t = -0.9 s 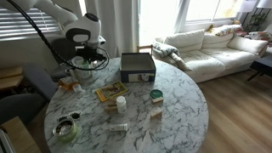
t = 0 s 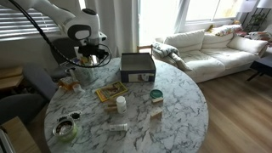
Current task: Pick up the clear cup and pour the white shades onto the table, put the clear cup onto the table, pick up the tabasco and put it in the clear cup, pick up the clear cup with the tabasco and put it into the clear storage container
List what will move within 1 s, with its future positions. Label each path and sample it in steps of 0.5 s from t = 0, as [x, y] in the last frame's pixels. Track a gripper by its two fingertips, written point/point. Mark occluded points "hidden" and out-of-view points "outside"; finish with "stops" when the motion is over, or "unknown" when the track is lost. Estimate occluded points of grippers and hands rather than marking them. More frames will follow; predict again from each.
gripper: [99, 62]/[90, 61] [103, 56]/[90, 54] [93, 48]/[78, 44]

